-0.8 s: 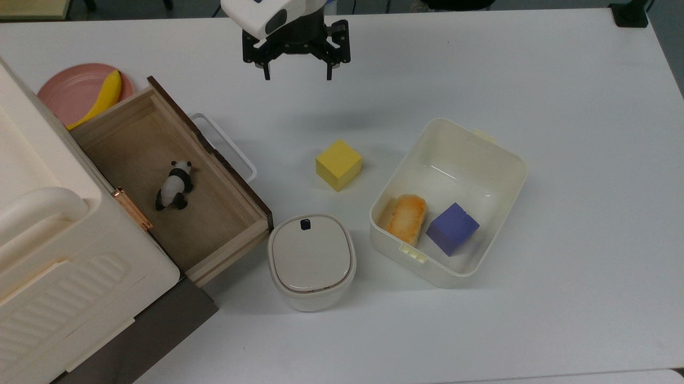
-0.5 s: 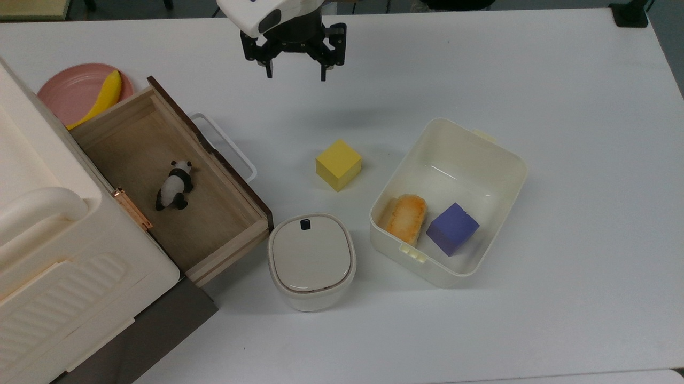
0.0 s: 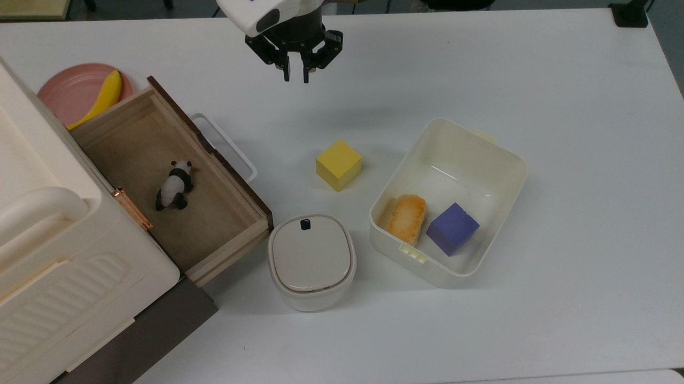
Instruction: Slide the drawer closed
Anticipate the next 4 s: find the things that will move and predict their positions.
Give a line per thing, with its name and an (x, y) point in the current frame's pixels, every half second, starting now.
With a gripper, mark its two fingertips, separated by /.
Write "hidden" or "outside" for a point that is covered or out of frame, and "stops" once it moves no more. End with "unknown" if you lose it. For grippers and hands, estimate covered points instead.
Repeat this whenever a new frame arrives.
wooden drawer with white handle: (164, 183) (164, 183) (164, 183) (161, 184) (140, 196) (100, 222) (81, 235) stops
toy panda: (175, 186) (175, 186) (175, 186) (173, 186) (151, 198) (125, 214) hidden hidden hidden
gripper: (289, 77)/(307, 78) (290, 78)/(301, 81) (262, 116)/(271, 122) (238, 139)/(245, 145) (225, 157)/(231, 163) (165, 175)/(170, 182) (148, 182)/(153, 189) (172, 174)/(181, 182) (223, 118)/(252, 127)

